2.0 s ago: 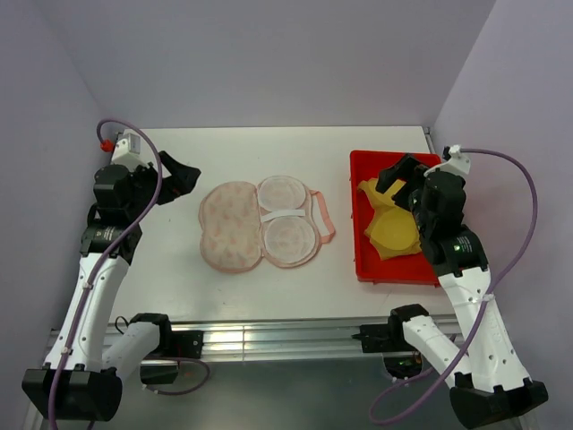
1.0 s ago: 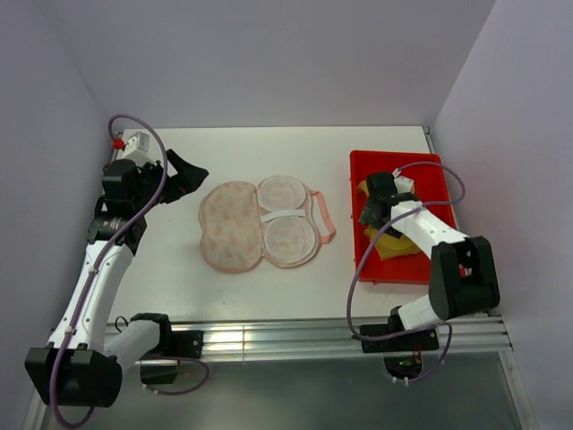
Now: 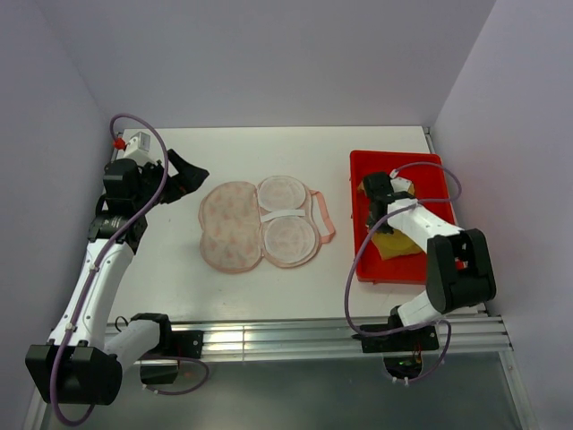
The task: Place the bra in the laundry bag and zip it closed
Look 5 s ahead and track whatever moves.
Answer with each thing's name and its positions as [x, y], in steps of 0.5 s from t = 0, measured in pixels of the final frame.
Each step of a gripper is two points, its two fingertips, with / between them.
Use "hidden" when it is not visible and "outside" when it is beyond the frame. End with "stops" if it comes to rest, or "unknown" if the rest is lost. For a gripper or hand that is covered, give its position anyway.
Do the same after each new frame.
yellow bra: [393, 220] [394, 194] [395, 167] [387, 141] [326, 159] [283, 181] [286, 194] [288, 208] stops
robot's left gripper: [183, 182]/[206, 172] [184, 183]/[207, 172] [184, 183]/[207, 172] [184, 183]/[207, 173] [184, 184]/[207, 173] [185, 185]/[208, 174] [187, 186]/[210, 175] [202, 192]/[225, 182] [209, 196]/[231, 185] stops
robot's right gripper: [380, 229]/[380, 229] [394, 192]/[394, 192] [404, 152]/[404, 152] [374, 106]/[374, 106] [301, 121]/[301, 121] [281, 176]/[281, 176] [281, 215]/[299, 209] [295, 221]/[317, 216] [301, 229]/[320, 227] stops

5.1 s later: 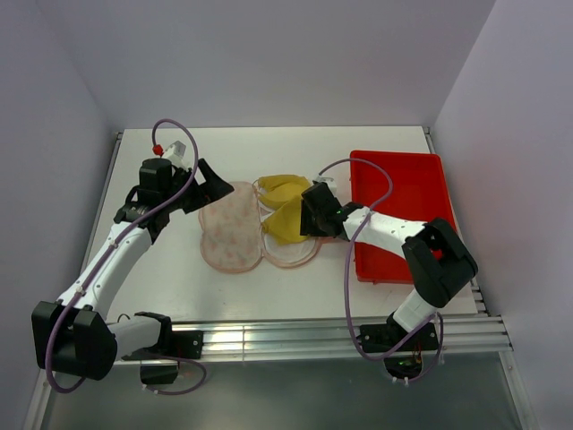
yellow bra: [288, 210] [288, 210] [286, 212] [286, 212] [287, 212] [288, 212] [291, 212] [294, 214] [295, 223] [290, 230] [288, 232]
robot's left gripper: [210, 198]/[232, 188] [210, 199]/[232, 188] [211, 200]/[233, 189] [227, 205]/[250, 194] [254, 221]/[271, 215] [260, 225]/[275, 221] [268, 226]/[271, 225] [284, 229]/[284, 229] [279, 239]/[279, 239] [269, 252]/[269, 252] [268, 252]/[268, 252]
robot's right gripper: [304, 229]/[318, 230] [309, 233]/[309, 233] [301, 239]/[301, 239] [302, 248]/[310, 248] [309, 230]/[321, 230] [311, 226]/[324, 226] [311, 224]/[324, 224] [307, 213]/[320, 213] [302, 213]/[315, 214] [295, 216]/[307, 216] [292, 213]/[304, 214]

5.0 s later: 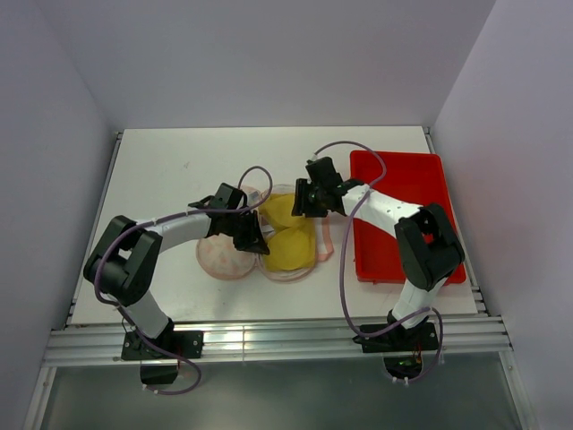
robot's left gripper: [268, 252]/[268, 252] [264, 253]/[264, 253] [264, 253]/[264, 253] [263, 254]/[263, 254] [263, 254]/[263, 254] [263, 256]/[263, 256] [262, 258]/[262, 258] [260, 253]/[260, 253] [258, 253]/[258, 253] [260, 254]/[260, 254] [253, 251]/[265, 248]
robot's right gripper: [293, 213]/[305, 214] [302, 199]/[315, 200] [295, 207]/[308, 208] [298, 208]/[310, 209] [298, 211]/[309, 211] [299, 211]/[299, 211] [302, 209]/[302, 209] [302, 200]/[302, 200] [298, 204]/[298, 204] [303, 215]/[303, 215] [302, 218]/[307, 220]

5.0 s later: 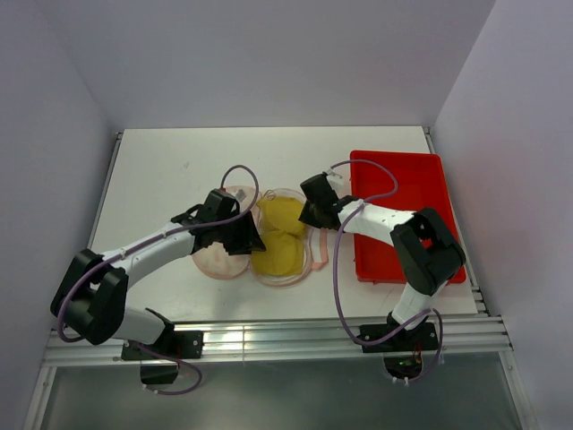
yellow bra: [279, 236] [280, 236] [280, 236] [279, 236] [278, 236] [278, 236] [278, 236] [279, 237] [280, 238] [276, 238] [267, 238]
robot's left gripper: [253, 251]/[265, 248] [254, 252]/[266, 249] [252, 253]/[267, 249] [245, 248]/[263, 243] [212, 233]/[229, 224] [193, 233]/[207, 224] [193, 228]/[202, 223] [196, 230]/[201, 228] [198, 235]/[198, 235] [191, 228]/[191, 228] [186, 224]/[186, 224]
robot's right gripper: [302, 218]/[306, 219] [301, 209]/[310, 212] [298, 205]/[308, 208] [277, 224]/[286, 225] [269, 237]/[278, 237] [270, 241]/[279, 241] [272, 241]/[280, 240] [273, 236]/[281, 236] [274, 236]/[283, 236] [275, 237]/[284, 236] [275, 225]/[284, 226]

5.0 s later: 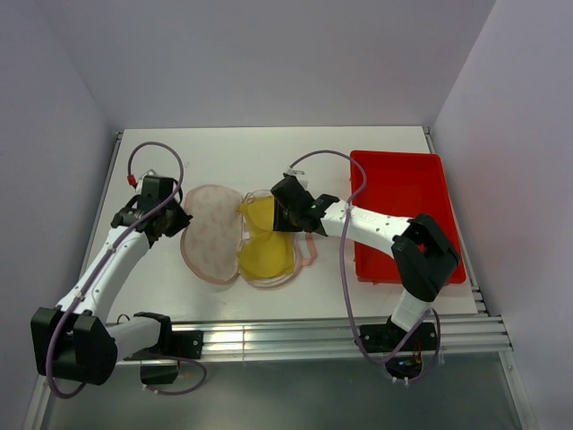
pink patterned laundry bag: [243, 236] [248, 234] [255, 233] [259, 233] [262, 234] [265, 235] stops
robot's left gripper: [187, 222]/[187, 222] [200, 205]/[200, 205] [237, 204]/[237, 204] [262, 216]/[262, 216] [282, 227]/[284, 227] [288, 234]/[302, 231] [264, 217]/[271, 214] [252, 230]/[254, 229] stops
robot's right gripper: [275, 225]/[284, 226] [276, 232]/[284, 231] [273, 231]/[281, 231] [276, 225]/[285, 225] [299, 216]/[309, 217] [306, 222]/[316, 224] [300, 220]/[310, 222] [287, 225]/[296, 227] [280, 235]/[289, 236] [283, 237]/[289, 237] [289, 237]/[289, 237]

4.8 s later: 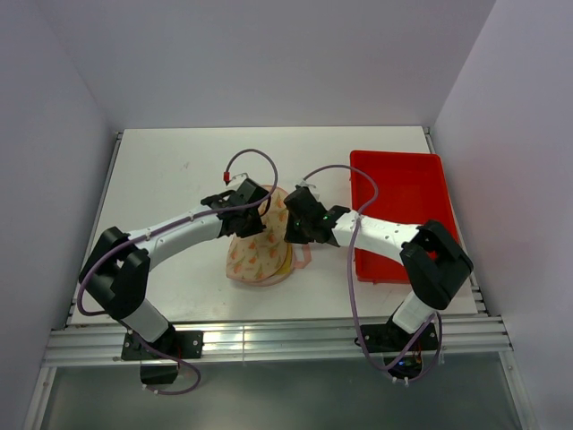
yellow bra: [267, 236] [271, 236] [278, 236] [281, 235] hidden hidden hidden hidden hidden hidden hidden
pink patterned laundry bag: [265, 236] [268, 236] [276, 236] [279, 235] [280, 231] [282, 226] [284, 224] [282, 221] [279, 217] [280, 227] [280, 235]
robot's left gripper: [256, 231]/[259, 230] [256, 230]/[259, 229] [259, 233]/[262, 232] [260, 237]/[264, 236] [263, 237]/[268, 236] [275, 236]/[280, 234] [287, 221]/[293, 219] [262, 193]/[268, 191] [254, 203]/[259, 201] [246, 227]/[251, 225] [243, 232]/[250, 228]
robot's right gripper: [286, 238]/[286, 238] [292, 235]/[292, 235] [301, 236]/[301, 236] [301, 236]/[301, 236] [295, 226]/[295, 226] [280, 204]/[291, 205] [301, 198]/[316, 201] [303, 223]/[316, 226] [292, 211]/[304, 214] [300, 205]/[312, 207] [299, 191]/[312, 193]

